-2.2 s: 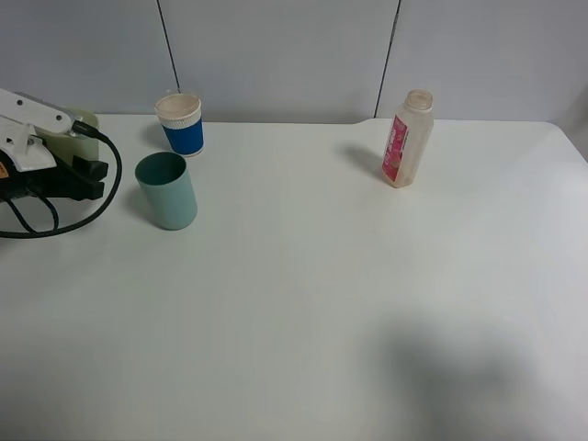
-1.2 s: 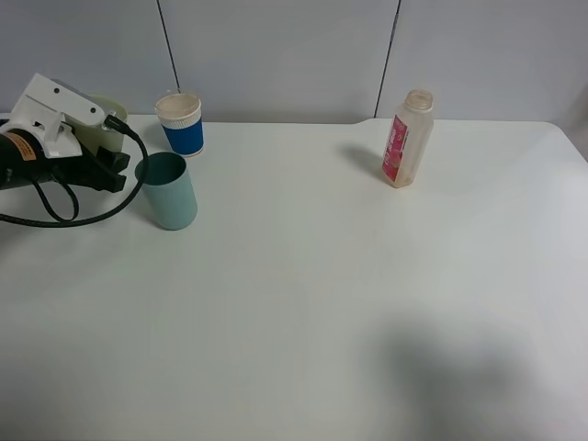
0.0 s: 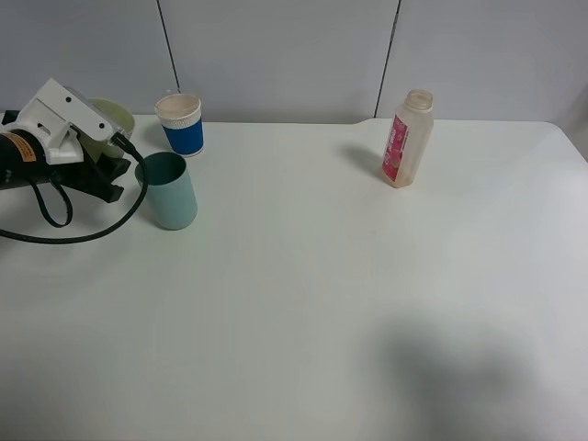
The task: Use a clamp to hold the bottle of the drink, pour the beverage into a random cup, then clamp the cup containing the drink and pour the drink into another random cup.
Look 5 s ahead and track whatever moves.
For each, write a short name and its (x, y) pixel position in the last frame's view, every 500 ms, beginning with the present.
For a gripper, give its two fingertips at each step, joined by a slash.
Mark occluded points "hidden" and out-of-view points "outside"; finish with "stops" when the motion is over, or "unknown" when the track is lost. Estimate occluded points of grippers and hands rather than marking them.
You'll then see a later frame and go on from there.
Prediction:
pale green cup: (102, 136) (104, 130) (106, 124) (110, 126) (111, 126) (113, 123) (114, 119) (115, 117) stops
black robot gripper: (130, 164)/(84, 130) (130, 159)/(87, 122) (132, 153)/(91, 111) (132, 155)/(96, 107) (132, 156)/(98, 105) (133, 153)/(100, 100) (134, 150)/(100, 96) (134, 147)/(102, 93) (133, 149)/(103, 94) stops

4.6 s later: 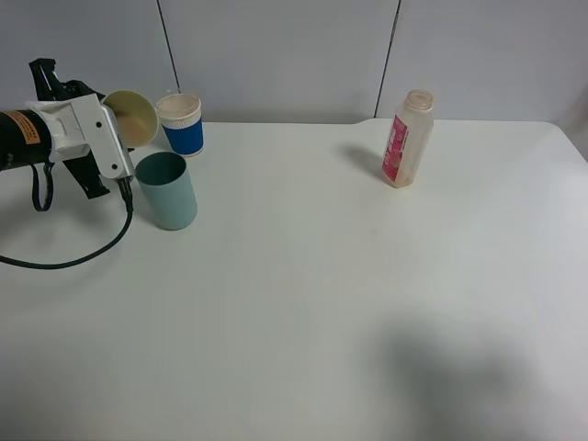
black robot gripper: (132, 151)/(106, 96) (132, 151)/(109, 94) (131, 151)/(111, 93) (131, 151)/(112, 93) (131, 151)/(114, 92) (131, 151)/(115, 92) (131, 151)/(116, 92) (131, 152)/(117, 93) stops

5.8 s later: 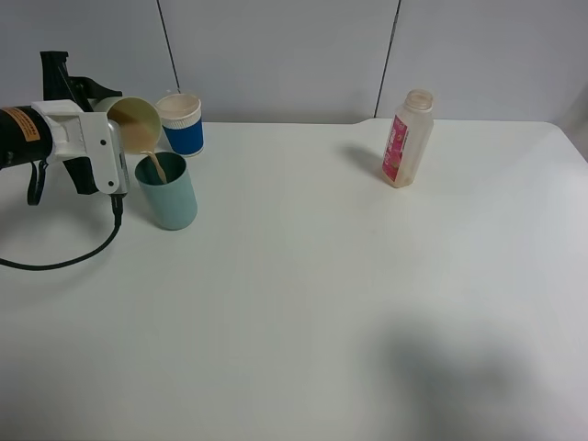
black robot gripper: (128, 154)/(122, 94) (127, 155)/(123, 94) (126, 155)/(123, 94) (126, 155)/(124, 93) (125, 154)/(125, 92) (125, 153)/(125, 91) (125, 153)/(126, 91) (125, 152)/(126, 89) (125, 148)/(126, 84) (125, 144)/(127, 79) (125, 141)/(127, 77)

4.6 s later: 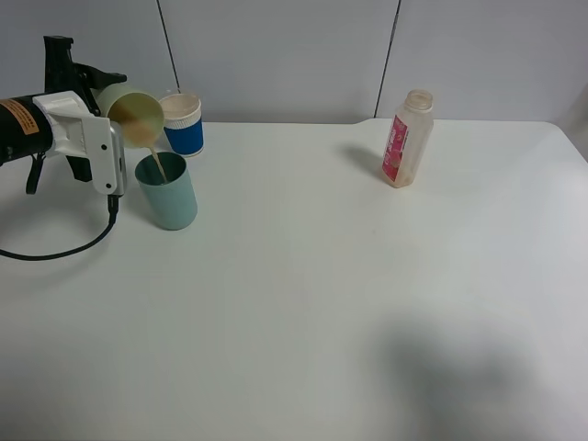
pale green cup: (129, 114) (129, 112) (130, 111) (130, 108) (130, 105) (130, 103) (130, 101) (122, 82) (110, 62) (93, 68) (71, 97)
black robot gripper: (125, 142)/(127, 78) (124, 141)/(127, 76) (124, 139)/(128, 73) (124, 136)/(129, 69) (124, 133)/(130, 65) (124, 130)/(130, 62) (125, 127)/(130, 58) (137, 111)/(113, 55) (146, 93)/(90, 58) (131, 98)/(72, 73) (107, 120)/(50, 102)

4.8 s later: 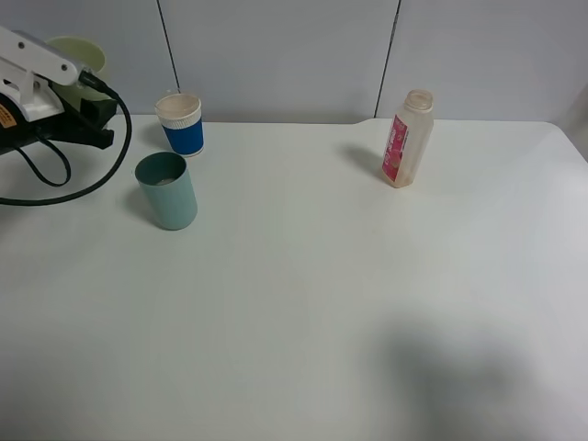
pale green cup: (79, 78) (64, 118) (82, 141) (91, 153) (92, 155) (91, 156) stops
black robot gripper: (116, 106)/(57, 85) (98, 136)/(43, 121) (114, 156)/(63, 143) (122, 166)/(72, 154) (123, 167)/(73, 156) (125, 168)/(69, 156) (129, 171)/(60, 157) (126, 156)/(56, 146) (115, 143)/(47, 137) (97, 97)/(26, 91) outside

